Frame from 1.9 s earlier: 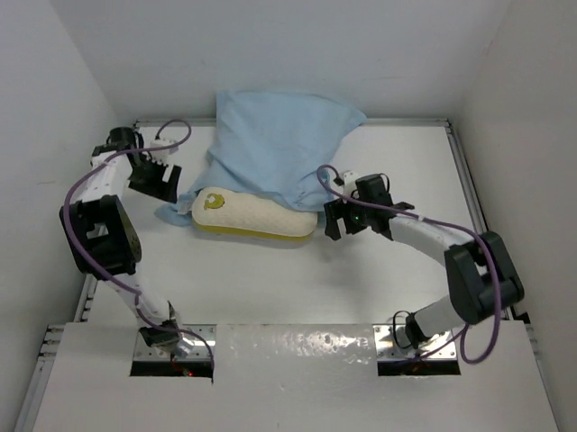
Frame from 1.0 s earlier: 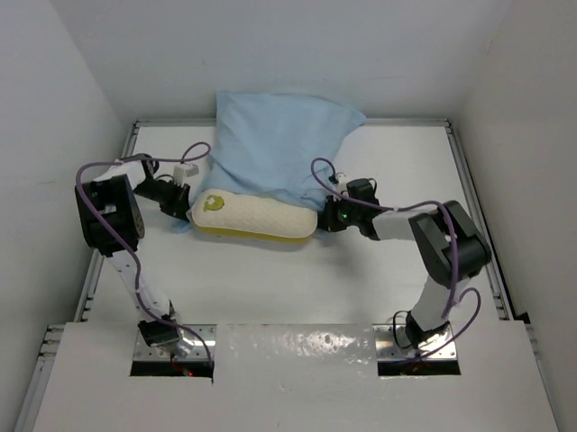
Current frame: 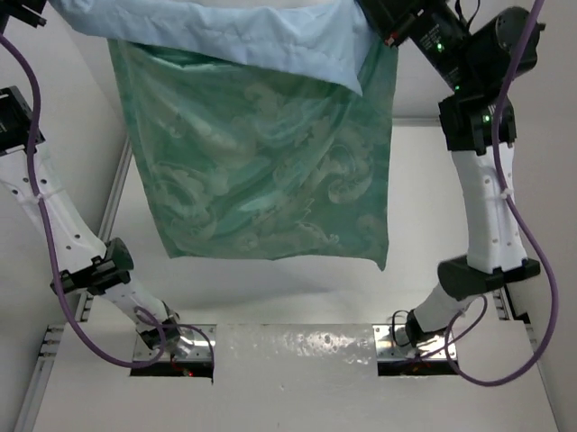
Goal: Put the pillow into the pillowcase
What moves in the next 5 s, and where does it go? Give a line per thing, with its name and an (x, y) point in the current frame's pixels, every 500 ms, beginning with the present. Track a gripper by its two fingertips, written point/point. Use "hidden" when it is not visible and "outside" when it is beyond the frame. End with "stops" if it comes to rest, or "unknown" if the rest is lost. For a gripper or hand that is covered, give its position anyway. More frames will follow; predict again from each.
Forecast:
white and yellow pillow: hidden (298, 101) hidden hidden (325, 77) (290, 153) hidden hidden (267, 184) (273, 181) hidden
blue and green pillowcase: (257, 121) (275, 108) (279, 99) (296, 102) (331, 81) (299, 167) (278, 186) (279, 186) (283, 185) (283, 179) (269, 180)
robot's left gripper: outside outside outside outside outside (152, 86)/(178, 87) (162, 201)/(180, 200) (179, 200)/(196, 202) (192, 197)/(193, 197) (155, 150)/(157, 150) (187, 137)/(203, 141)
robot's right gripper: outside (375, 56)/(375, 57) outside outside (368, 21)/(369, 21) (218, 241)/(229, 206) (237, 174)/(260, 157) (241, 192)/(253, 188) (261, 190)/(261, 190) (265, 183)/(266, 183) (226, 191)/(252, 183)

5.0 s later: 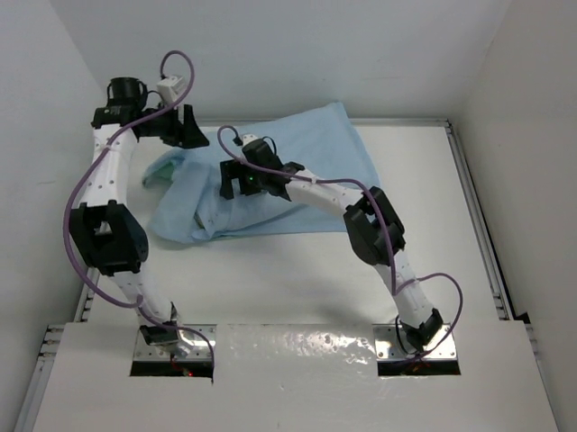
blue and green pillowcase: (269, 180) (269, 181) (269, 181) (278, 186) (298, 197) (308, 220) (306, 216) (306, 215) (306, 191) (267, 145) (279, 225)
robot's left gripper: (194, 138)/(207, 142) (132, 196)/(143, 197) (136, 239)/(163, 243) (165, 244)/(166, 244) (60, 91)/(63, 92) (210, 238)/(220, 255) (234, 274)/(228, 308) (223, 293)/(220, 303) (193, 161)/(195, 163) (7, 22)/(12, 24) (64, 77)/(68, 78)
robot's right gripper: (224, 192)/(250, 185) (364, 155)/(378, 155) (376, 215)/(401, 223) (379, 225)/(379, 225) (430, 92)/(430, 92) (400, 152)/(400, 153) (405, 159)/(406, 159) (411, 170)/(411, 170) (421, 153)/(422, 153) (534, 80)/(535, 80) (509, 127)/(510, 128)

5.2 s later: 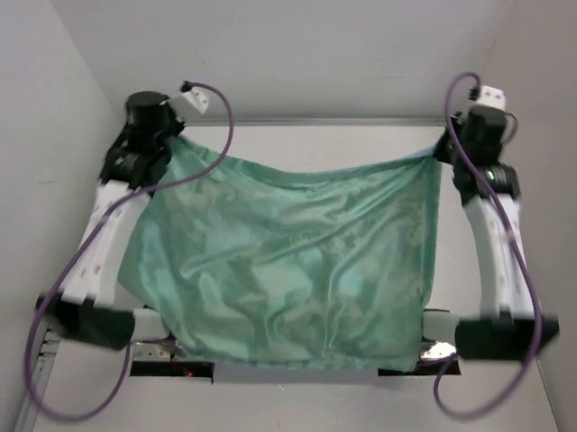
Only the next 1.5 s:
blue and green pillowcase: (284, 261) (277, 220) stops
robot's left gripper: (146, 117)/(148, 119) (140, 143)/(166, 155) (83, 164)/(120, 163) (129, 245)/(162, 242)
robot's right gripper: (441, 141)/(442, 142) (406, 115)/(434, 126) (412, 146)/(445, 157) (408, 208)/(434, 229)

